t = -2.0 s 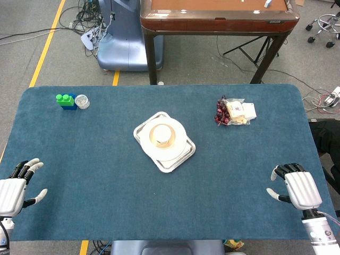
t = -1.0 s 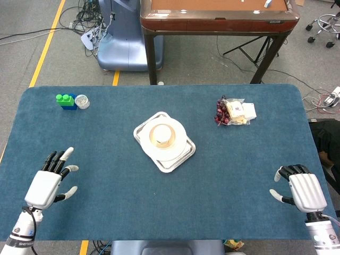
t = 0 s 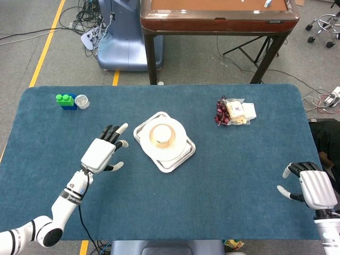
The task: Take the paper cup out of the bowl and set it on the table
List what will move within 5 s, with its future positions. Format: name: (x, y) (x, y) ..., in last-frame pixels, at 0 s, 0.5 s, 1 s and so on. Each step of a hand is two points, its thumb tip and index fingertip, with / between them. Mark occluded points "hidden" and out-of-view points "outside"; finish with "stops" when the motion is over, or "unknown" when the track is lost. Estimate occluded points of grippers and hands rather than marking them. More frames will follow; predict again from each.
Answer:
left robot hand: (123, 163)/(127, 146) (132, 155)/(136, 140) (142, 153)/(145, 139) (147, 149)/(150, 134) (152, 147)/(154, 133) (154, 147)/(157, 134) (156, 147)/(159, 135) (157, 146)/(159, 137) (157, 145)/(158, 137) (158, 143)/(158, 137) (160, 141)/(158, 134)
right robot hand: (278, 187)/(284, 177) (282, 185)/(288, 175) (282, 185)/(289, 175) (283, 185)/(290, 175) (283, 185)/(290, 175) stops

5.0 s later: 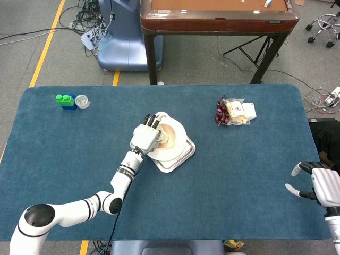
white paper cup: (159, 135) (160, 133) (155, 126) (132, 120) (112, 122) (98, 126) (92, 132) (90, 137) stops
left robot hand: (160, 141)/(158, 134) (161, 139)/(160, 131) (156, 133)/(156, 123) (132, 128)/(134, 117) (113, 130)/(115, 119) (98, 134)/(102, 122) (92, 140)/(97, 128) (91, 144)/(96, 133) (90, 146)/(95, 134) (88, 147)/(92, 132) (68, 155)/(70, 135)
right robot hand: (286, 184)/(293, 175) (286, 184)/(293, 175) (285, 185)/(292, 176) (283, 186)/(289, 177) (281, 188)/(287, 178) stops

